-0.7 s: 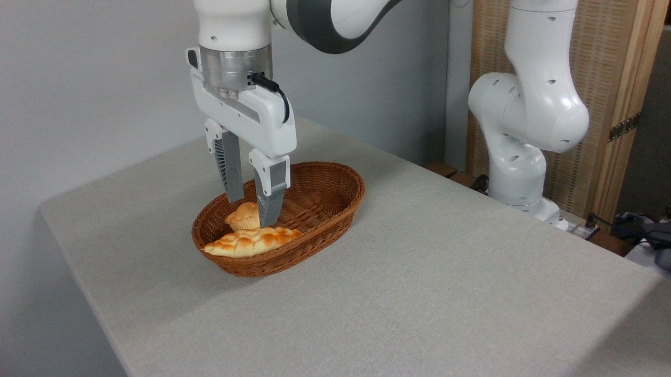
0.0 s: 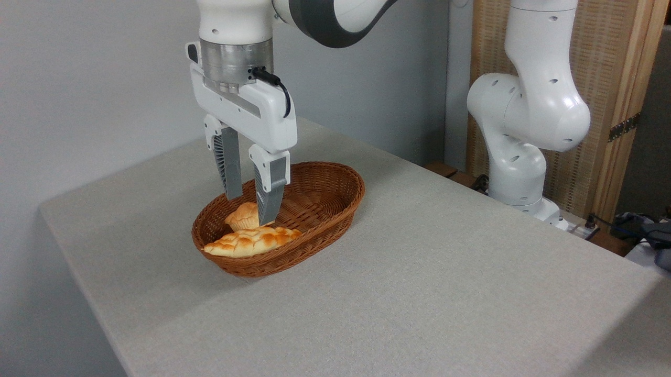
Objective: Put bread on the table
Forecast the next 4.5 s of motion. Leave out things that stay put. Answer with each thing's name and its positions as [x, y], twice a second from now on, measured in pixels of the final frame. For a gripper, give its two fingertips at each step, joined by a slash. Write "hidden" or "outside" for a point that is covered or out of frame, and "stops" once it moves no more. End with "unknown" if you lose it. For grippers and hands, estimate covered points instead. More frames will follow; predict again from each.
round orange bread roll: [247, 218] [247, 218] [248, 218] [248, 218] [248, 218] [245, 214] [241, 209] [252, 205] [275, 238] [314, 300]
robot gripper: [233, 199]/[265, 225] [245, 199]/[272, 225] [247, 202]/[270, 226] [247, 206]/[266, 227] [246, 210]/[262, 228] [243, 206]/[256, 223] [239, 201]/[251, 216] [248, 193]/[263, 207] [268, 222]/[289, 240] [268, 231]/[301, 256]

